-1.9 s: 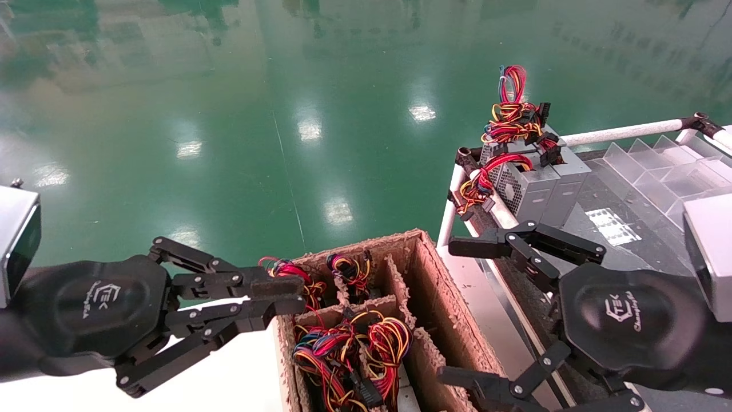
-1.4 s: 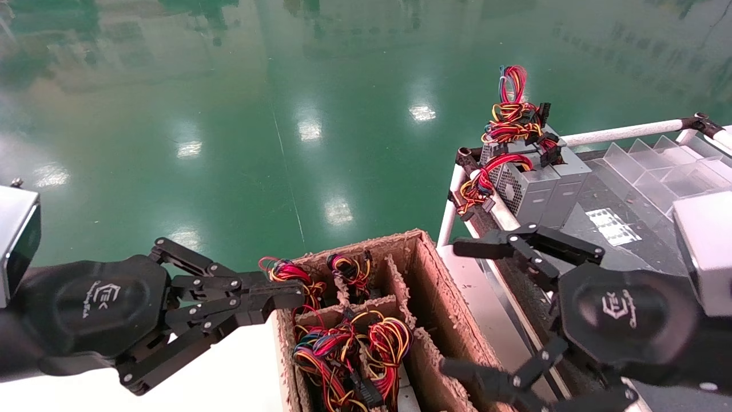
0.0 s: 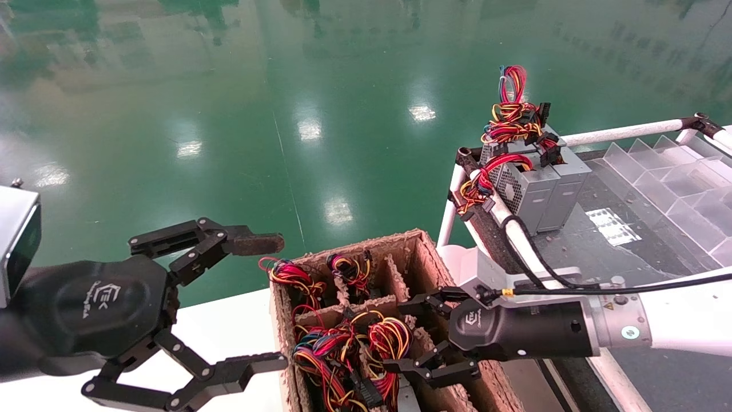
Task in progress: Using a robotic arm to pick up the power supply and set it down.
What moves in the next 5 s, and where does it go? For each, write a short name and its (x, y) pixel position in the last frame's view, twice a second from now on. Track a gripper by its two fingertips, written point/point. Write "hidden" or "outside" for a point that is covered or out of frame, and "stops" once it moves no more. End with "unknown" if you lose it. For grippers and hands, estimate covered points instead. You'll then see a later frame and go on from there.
grey power supply with coloured cables: (391, 378) (391, 378) (391, 377) (394, 367) (404, 340) (427, 278) (511, 187) (616, 199) (645, 198) (622, 196) (618, 185)
robot's right gripper: (391, 367)/(401, 320) (384, 361)/(391, 332) (380, 349)/(382, 338) (385, 314)/(386, 307) (399, 271)/(401, 264) (457, 171)/(459, 164) (569, 79)/(572, 73) (700, 68)/(705, 62) (710, 94)/(715, 90) (676, 101)/(681, 98) (674, 91)/(679, 87)

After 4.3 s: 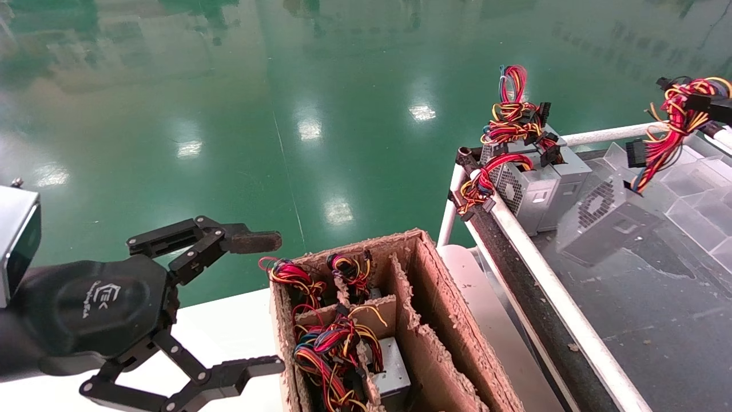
grey power supply with coloured cables: (621, 200) (623, 189) (610, 178) (596, 168) (588, 151) (581, 133) (575, 139) (570, 135) (568, 137) (564, 137) (560, 136)
robot's right gripper: (687, 101)/(692, 97) (673, 96)/(678, 93) (659, 87)/(664, 84) (621, 86)/(625, 83) (596, 74)/(600, 71) (587, 70)/(591, 66) (576, 72)/(580, 69) (562, 71)/(565, 67) (560, 79)/(564, 75) (558, 77)/(567, 69) (561, 26)/(590, 7)

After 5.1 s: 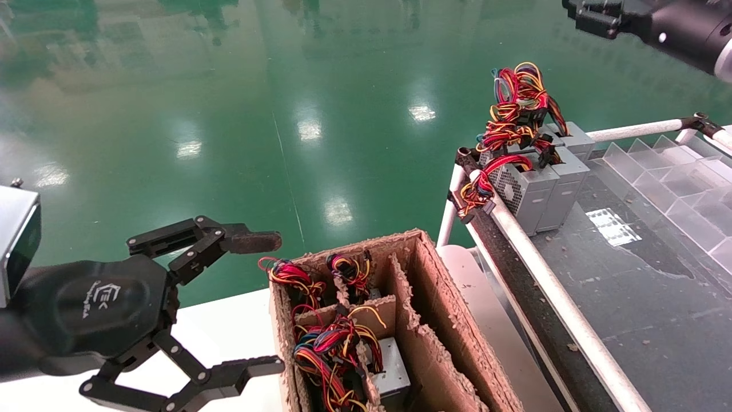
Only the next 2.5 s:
grey power supply with coloured cables: (559, 136) (559, 136) (559, 136) (558, 140) (554, 147) (551, 150)
robot's right gripper: (562, 13)/outside (549, 10)/outside (519, 52)/(563, 16) (477, 146)/(508, 95) (444, 329)/(455, 238) (441, 406)/(444, 292)

